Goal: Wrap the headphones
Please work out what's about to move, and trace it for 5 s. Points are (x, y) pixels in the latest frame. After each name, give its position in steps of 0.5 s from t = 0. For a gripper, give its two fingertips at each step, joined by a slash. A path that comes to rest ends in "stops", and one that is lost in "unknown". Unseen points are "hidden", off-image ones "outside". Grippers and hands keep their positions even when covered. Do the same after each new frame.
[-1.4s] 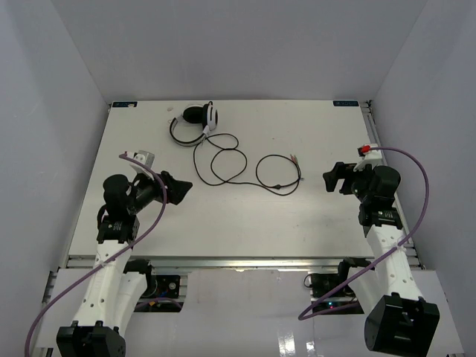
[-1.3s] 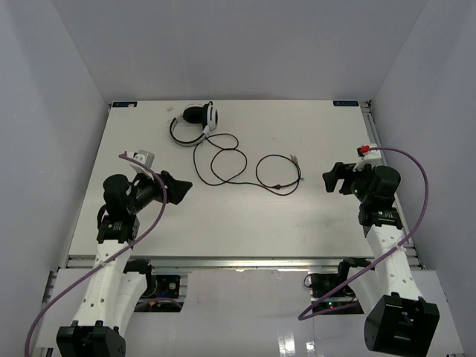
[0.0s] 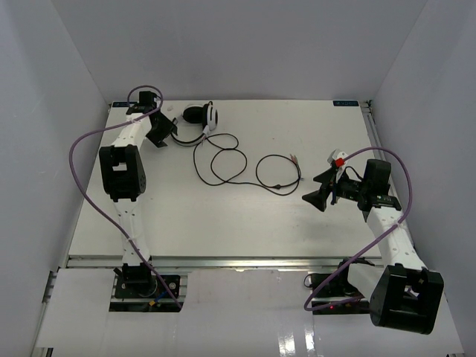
white and black headphones: (196, 123) (197, 124) (199, 124) (199, 125) (208, 116) (225, 106) (226, 105) (222, 107) (225, 108) (225, 92) (226, 85)
black headphone cable: (245, 166) (245, 166) (245, 166) (245, 167) (250, 168) (257, 169) (257, 170) (257, 170) (257, 170) (254, 170) (253, 168)
robot's left gripper: (167, 145)/(176, 135) (179, 146)/(187, 140) (172, 145)/(179, 141) (176, 142)/(176, 142) (186, 119)/(187, 119) (188, 110)/(189, 109) (192, 115)/(193, 114) (182, 116)/(183, 116) (188, 117)/(189, 116) (192, 99)/(193, 99) (193, 94)/(194, 94)
robot's right gripper: (302, 196)/(313, 179) (302, 196)/(312, 179) (302, 196)/(312, 179) (302, 197)/(312, 179) (293, 214)/(297, 191) (280, 169)/(285, 142) (255, 173)/(257, 146) (259, 180)/(260, 152) (250, 166)/(257, 142) (248, 183)/(249, 169) (249, 180)/(251, 159)

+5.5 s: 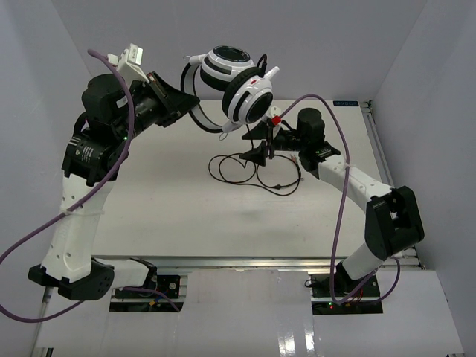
white and black headphones: (230, 89) (221, 71) (226, 111) (238, 143) (237, 165) (238, 181) (249, 178) (251, 184) (255, 185) (261, 155) (260, 121)
robot's left gripper: (197, 99)/(198, 98) (187, 86)/(188, 85) (189, 133)/(190, 133) (204, 140)/(205, 140) (202, 166)/(203, 166) (209, 170)/(210, 171) (220, 169)/(221, 169) (223, 176)/(224, 176) (229, 175)/(230, 175) (233, 140)/(233, 140) (229, 118)/(230, 118)
robot's right gripper: (238, 156)/(241, 139) (262, 160)/(262, 160) (286, 148)/(286, 148) (256, 153)/(256, 153) (268, 138)/(268, 137) (254, 144)/(254, 144) (247, 156)/(247, 156) (255, 146)/(255, 146) (248, 165)/(248, 161) (243, 175)/(239, 165) (240, 182)/(236, 174)

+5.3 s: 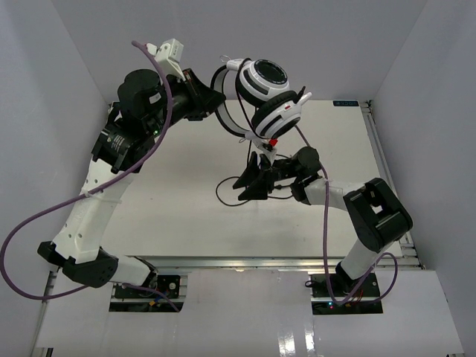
white and black headphones: (259, 100) (234, 76) (216, 86) (222, 144) (238, 187) (251, 173) (258, 129) (242, 94) (224, 100) (231, 164) (242, 193)
black headphone cable: (255, 157) (255, 166) (255, 179) (262, 190) (270, 192) (275, 183) (268, 167) (252, 146) (244, 143) (251, 170) (260, 180)
robot's left gripper: (223, 96)/(224, 95) (195, 67)/(196, 67) (166, 98)/(167, 98) (190, 165)/(191, 165) (210, 177)/(211, 177) (220, 153)/(220, 153) (227, 114)/(228, 114) (197, 80)/(198, 80) (180, 100)/(181, 100) (200, 154)/(201, 154) (214, 176)/(215, 176)
robot's right gripper: (237, 197)/(232, 187) (239, 209)/(239, 209) (250, 190)/(250, 190) (257, 141)/(257, 140) (267, 140)/(267, 139) (254, 160)/(254, 159) (237, 175)/(237, 173) (241, 220)/(239, 217) (244, 202)/(244, 202) (251, 154)/(251, 154) (256, 142)/(256, 141)

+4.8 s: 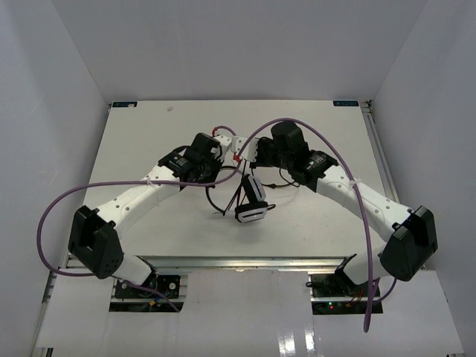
white and black headphones: (240, 196) (246, 187) (263, 144) (235, 58) (211, 122) (218, 173) (240, 190) (248, 156) (246, 87) (236, 111) (239, 159)
black headphone cable: (258, 183) (263, 176) (262, 157) (245, 111) (239, 156) (250, 174) (258, 179) (259, 164) (246, 124) (243, 143) (244, 170)
robot's left gripper: (211, 178)/(212, 179) (218, 169)/(219, 169) (230, 119)/(231, 119) (184, 62)/(185, 62) (162, 123)/(163, 123) (186, 160)/(187, 160) (214, 184)/(215, 184) (219, 143)/(219, 143) (204, 72)/(205, 72) (183, 88)/(184, 88) (201, 163)/(202, 163)
robot's right gripper: (252, 148)/(252, 148) (259, 149)/(259, 148) (245, 181)/(245, 179) (245, 196)/(245, 196) (235, 186)/(235, 186) (238, 154)/(238, 153) (248, 138)/(248, 138) (254, 165)/(254, 164) (246, 191)/(246, 190) (246, 197)/(246, 197) (255, 159)/(255, 159)

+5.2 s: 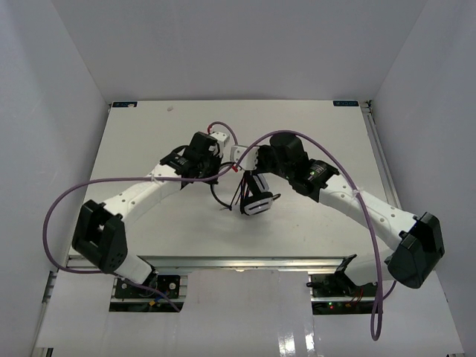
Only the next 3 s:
white and black headphones: (246, 190) (252, 189) (257, 175) (256, 162) (247, 161) (238, 161) (240, 154)
black headphone cable: (245, 187) (251, 187) (253, 178) (250, 169) (244, 170) (239, 172) (245, 168)
robot's left gripper: (216, 177)/(216, 177) (223, 181)/(224, 182) (229, 159)/(230, 160) (227, 149)/(228, 149) (205, 169)/(206, 168) (214, 176)/(215, 176) (211, 173)/(219, 167)
robot's right gripper: (256, 150)/(256, 150) (262, 153)/(262, 152) (257, 176)/(257, 172) (258, 180)/(258, 179) (258, 186)/(258, 186) (253, 186)/(253, 186) (260, 187)/(264, 188)

